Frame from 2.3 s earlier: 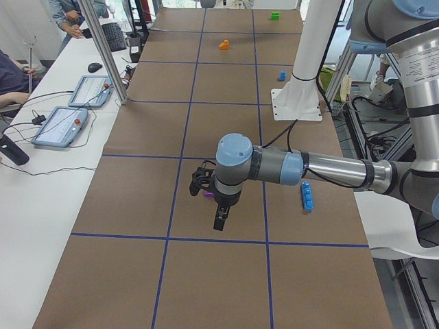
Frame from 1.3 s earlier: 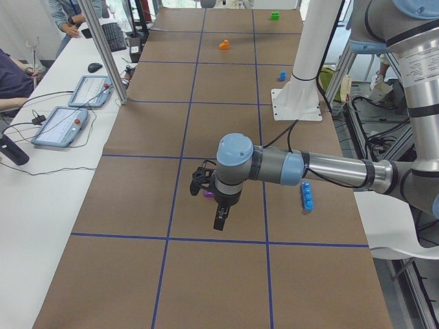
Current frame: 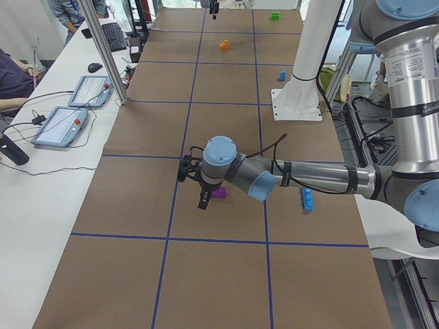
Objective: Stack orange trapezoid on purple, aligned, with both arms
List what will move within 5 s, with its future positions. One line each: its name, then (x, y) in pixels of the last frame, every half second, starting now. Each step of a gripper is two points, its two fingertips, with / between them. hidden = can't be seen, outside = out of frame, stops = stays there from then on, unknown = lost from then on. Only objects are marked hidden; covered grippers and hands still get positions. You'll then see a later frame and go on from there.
purple trapezoid block: (215, 193) (215, 193) (215, 193) (215, 193) (216, 191) (216, 184) (206, 155) (204, 120) (209, 105) (215, 99) (217, 100)
robot's left gripper: (202, 204)/(209, 183) (210, 198)/(214, 179) (215, 195)/(217, 179) (215, 197)/(218, 185) (215, 198)/(219, 188) (217, 189)/(219, 183) (209, 159)/(211, 153) (206, 122)/(206, 117) (209, 102)/(210, 98) (218, 100)/(218, 97) (219, 102)/(220, 98)

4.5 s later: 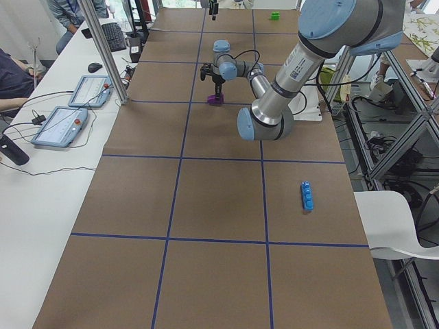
orange trapezoid block: hidden hidden (224, 45) hidden hidden (224, 45) (224, 45) (224, 45) (224, 45) (220, 52) (216, 60)
robot's left gripper: (218, 101)/(218, 97) (219, 102)/(220, 98) (219, 102)/(219, 98) (219, 103)/(220, 95) (214, 99)/(218, 89) (200, 124)/(210, 113) (191, 136)/(203, 124) (191, 137)/(203, 124) (191, 137)/(203, 124) (192, 141)/(204, 129) (190, 162)/(200, 147)
robot's right gripper: (213, 21)/(210, 17) (213, 21)/(210, 17) (213, 21)/(211, 17) (214, 21)/(211, 17) (216, 22)/(213, 17) (220, 33)/(219, 27) (223, 45)/(222, 39) (226, 48)/(225, 44) (226, 48)/(225, 45) (223, 50)/(222, 47) (211, 56)/(211, 54)

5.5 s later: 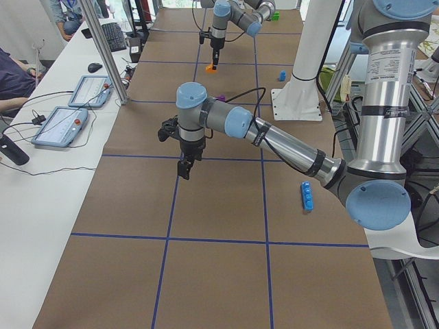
orange trapezoid block: (211, 69) (216, 82) (219, 92) (220, 93) stops
robot's left gripper: (187, 179)/(198, 162) (190, 187)/(201, 169) (191, 187)/(202, 169) (190, 187)/(202, 169) (190, 187)/(202, 169) (190, 187)/(202, 169) (190, 187)/(202, 169) (190, 188)/(202, 169) (195, 194)/(205, 175) (195, 214)/(204, 193) (202, 237)/(211, 212)
robot's right gripper: (214, 71)/(214, 68) (219, 88)/(219, 84) (221, 94)/(221, 90) (221, 95)/(222, 91) (222, 96)/(223, 92) (223, 97)/(223, 93) (223, 97)/(224, 94) (223, 98)/(223, 90) (217, 88)/(217, 79) (204, 55)/(203, 48) (202, 25)/(199, 18)

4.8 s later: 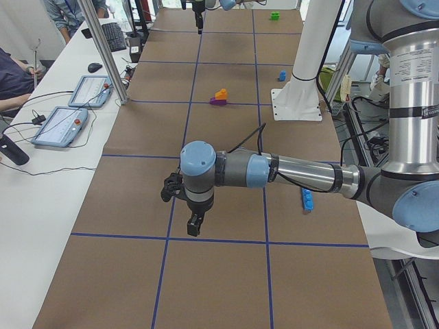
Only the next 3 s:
robot's left gripper: (197, 231)/(206, 208) (210, 242)/(217, 215) (214, 244)/(220, 218) (216, 246)/(221, 219) stops
robot's right gripper: (200, 36)/(198, 29) (208, 14)/(205, 8) (221, 7)/(219, 1) (230, 6)/outside stops

